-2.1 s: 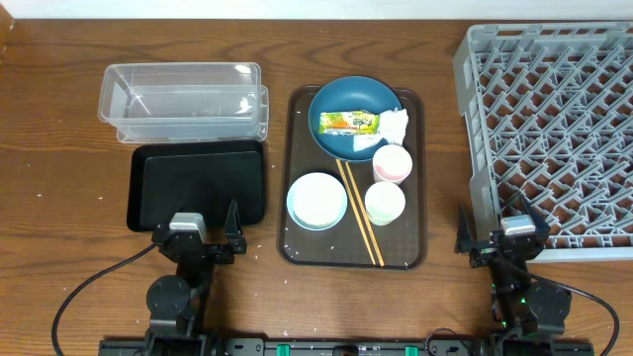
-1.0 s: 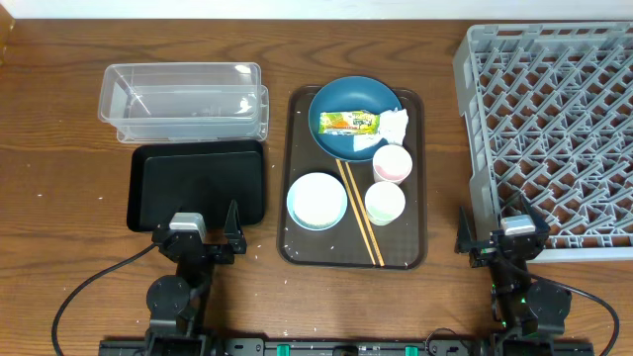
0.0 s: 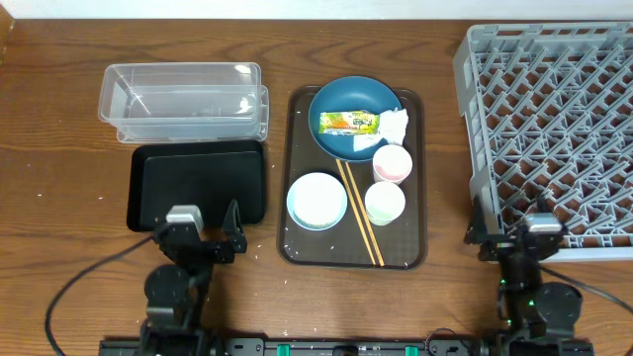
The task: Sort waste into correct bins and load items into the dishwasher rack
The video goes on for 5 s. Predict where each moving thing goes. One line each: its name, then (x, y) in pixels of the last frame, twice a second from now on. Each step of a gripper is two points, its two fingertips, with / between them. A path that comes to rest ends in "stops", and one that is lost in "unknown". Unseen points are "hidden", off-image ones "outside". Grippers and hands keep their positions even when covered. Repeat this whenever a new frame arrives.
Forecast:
yellow-green snack wrapper: (349, 123) (349, 123) (349, 123) (349, 123) (351, 123) hidden hidden (234, 87) hidden (226, 105) (226, 105)
robot's left gripper: (184, 205)/(232, 201) (187, 191)/(236, 184) (222, 107)/(269, 108) (322, 100)/(352, 131) (339, 110)/(362, 138) (350, 124)/(351, 125) (321, 72)/(322, 73) (225, 70)/(243, 75) (310, 64)/(336, 82) (358, 106)/(378, 128) (372, 121)/(373, 122)
robot's right gripper: (479, 194)/(538, 194) (484, 164)/(542, 165) (479, 156)/(536, 156) stops

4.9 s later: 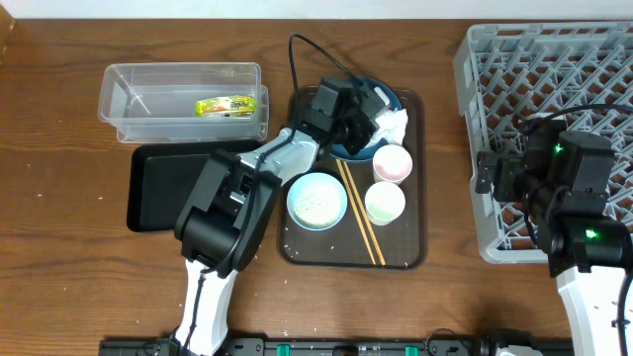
crumpled white napkin: (383, 129) (371, 125) (278, 92) (229, 92) (230, 99) stops
pale green cup: (385, 203) (385, 203) (385, 203) (385, 203) (385, 203) (385, 203) (378, 191) (362, 161) (382, 120) (398, 120) (405, 124)
robot's left gripper: (370, 119)/(375, 125) (358, 120)/(359, 120) (254, 82)/(255, 82) (194, 83)/(221, 88) (214, 80)/(256, 84) (328, 144)/(361, 155) (371, 206)/(380, 210) (341, 169)/(342, 170) (360, 108)/(361, 108) (379, 120)/(379, 120) (391, 130)/(392, 130)
robot's right gripper: (479, 155)/(536, 155) (479, 155)/(536, 155) (479, 155)/(536, 155) (479, 155)/(536, 155) (479, 155)/(536, 155) (479, 155)/(535, 156) (479, 155)/(535, 156) (480, 147)/(537, 147) (415, 140)/(443, 109) (409, 152)/(422, 108) (412, 153)/(417, 115)

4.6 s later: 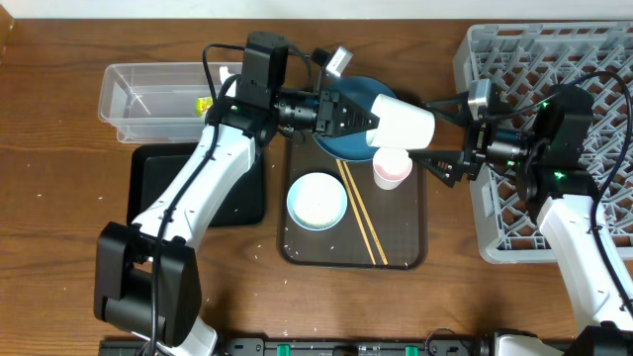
pale green cup: (401, 123) (406, 125) (410, 126) (412, 127) (427, 116) (476, 115) (536, 148) (596, 181) (631, 201) (631, 201) hidden
robot's left gripper: (380, 122)/(381, 122) (391, 130)/(391, 130) (392, 131)/(392, 131) (390, 131)/(393, 130) (341, 139)/(363, 135) (242, 130)/(272, 123) (232, 130)/(262, 122) (231, 130)/(262, 122) (245, 113)/(276, 107) (337, 117)/(367, 122) (367, 158)/(381, 161)
robot's right gripper: (410, 152)/(422, 107) (413, 151)/(417, 118) (413, 153)/(418, 110) (414, 148)/(418, 115) (415, 129)/(426, 111) (519, 112)/(544, 118) outside outside outside (551, 104)/(596, 126) (538, 104)/(585, 123)

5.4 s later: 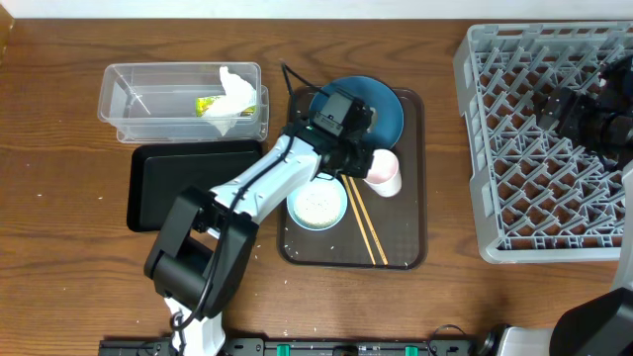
pale pink cup: (382, 172) (358, 103) (368, 100) (372, 103) (391, 98) (467, 94) (605, 160) (610, 188) (601, 193) stops
robot's left gripper: (365, 163)/(366, 163) (335, 101)/(336, 100) (348, 101)/(349, 101) (353, 105)/(353, 105) (354, 110)/(358, 103) (302, 137)/(321, 126) (238, 129)/(264, 120) (235, 130)/(261, 122) (234, 143)/(260, 134) (234, 151)/(260, 142) (234, 151)/(260, 142)
robot's right gripper: (538, 105)/(584, 125) (501, 103)/(541, 106) (402, 131)/(414, 98) (377, 136)/(385, 102) (379, 127)/(386, 105) (481, 110)/(505, 109) (606, 162)/outside (593, 169)/outside (573, 100)/(615, 127) (418, 79)/(452, 77) (391, 117)/(403, 117)

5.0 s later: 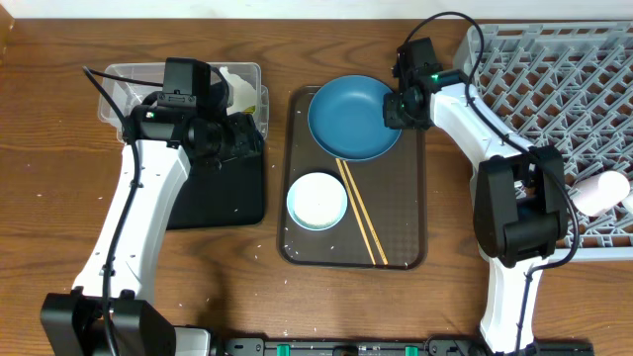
dark blue plate: (356, 118) (374, 103) (490, 35) (595, 20) hidden hidden hidden (587, 86) stops
robot's left gripper: (234, 151)/(260, 142) (234, 151)/(260, 142) (234, 150)/(260, 141) (233, 149)/(260, 140) (234, 147)/(260, 138) (233, 146)/(260, 137) (233, 147)/(260, 138) (232, 150)/(259, 141) (232, 151)/(259, 142) (229, 158)/(257, 149) (252, 159)/(280, 153)
robot's right gripper: (393, 117)/(402, 117) (403, 115)/(403, 115) (581, 6)/(581, 6) outside outside outside (616, 47)/outside (442, 86)/(480, 80) (403, 101)/(439, 90) (350, 170)/(380, 156) (353, 175)/(386, 164)

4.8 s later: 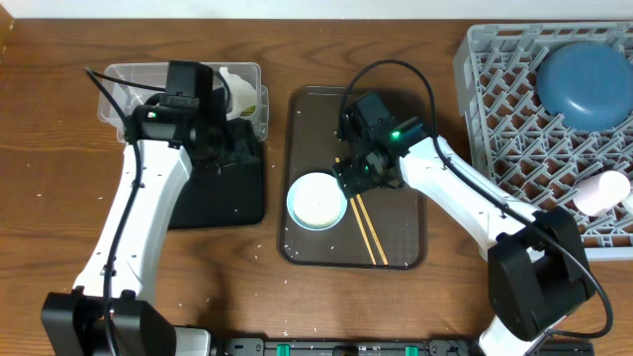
light blue bowl: (316, 201) (316, 201) (316, 201) (315, 200) (282, 188) (249, 175) (225, 167) (217, 163) (213, 159) (212, 162) (212, 168)
white rice: (318, 204) (318, 204) (318, 204) (316, 203) (280, 193) (243, 183) (217, 182) (207, 195) (204, 201) stops
robot's left gripper: (232, 159)/(259, 150) (295, 167)/(323, 166) (334, 204)/(356, 207) (342, 204)/(344, 204) (337, 192)/(338, 192) (269, 158)/(270, 158) (215, 166)/(216, 166) (205, 155)/(205, 154) (203, 151)/(202, 150) (201, 153)/(201, 153) (203, 159)/(203, 159)
robot's right gripper: (342, 184)/(373, 171) (408, 143)/(445, 141) (440, 136)/(476, 140) (432, 138)/(467, 140) (432, 138)/(467, 141) (432, 138)/(467, 141) (421, 140)/(455, 140) (370, 166)/(397, 156) (359, 193)/(380, 185) (362, 200)/(383, 192) (359, 212)/(378, 204)

